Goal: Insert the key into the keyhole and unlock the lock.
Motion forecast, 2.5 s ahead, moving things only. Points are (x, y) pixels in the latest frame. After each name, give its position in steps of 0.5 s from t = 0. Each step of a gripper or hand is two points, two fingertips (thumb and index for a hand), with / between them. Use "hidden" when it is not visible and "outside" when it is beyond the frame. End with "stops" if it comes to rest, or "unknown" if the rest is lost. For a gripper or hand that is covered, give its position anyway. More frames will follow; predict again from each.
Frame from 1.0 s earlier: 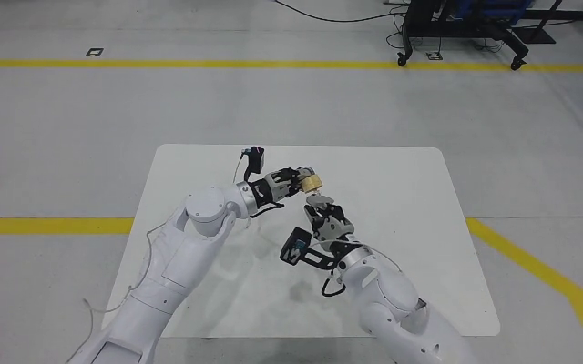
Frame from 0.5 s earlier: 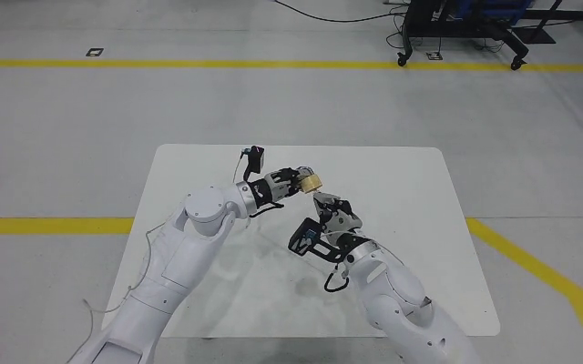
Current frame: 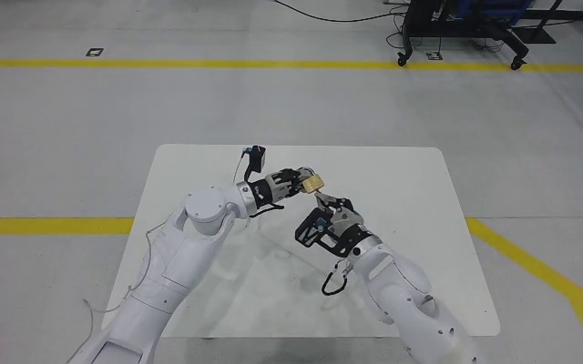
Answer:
brass padlock: (311, 180) (313, 180) (314, 179) (317, 184) (319, 217) (323, 233)
small silver key: (318, 191) (321, 191) (323, 191) (326, 195) (324, 230) (328, 245)
robot's left gripper: (315, 174)/(315, 173) (318, 175)/(318, 175) (316, 173)/(316, 172) (315, 168)/(315, 168) (326, 213)/(326, 213) (307, 229)/(325, 217)
robot's right gripper: (318, 193)/(319, 193) (320, 195)/(320, 194) (332, 194)/(332, 193) (329, 203)/(339, 192) (390, 206)/(442, 173) (391, 210)/(445, 175)

